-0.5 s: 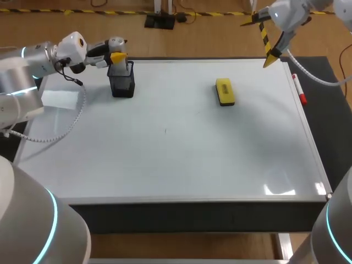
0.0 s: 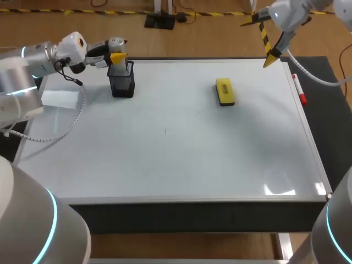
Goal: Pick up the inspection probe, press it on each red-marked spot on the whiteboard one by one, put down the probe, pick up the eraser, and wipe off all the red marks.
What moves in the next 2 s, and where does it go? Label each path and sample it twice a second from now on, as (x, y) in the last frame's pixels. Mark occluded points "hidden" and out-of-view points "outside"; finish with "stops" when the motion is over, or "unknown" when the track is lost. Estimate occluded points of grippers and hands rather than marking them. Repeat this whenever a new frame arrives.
robot's left gripper: (122, 47) (123, 48) (117, 47) (107, 46) (98, 46)

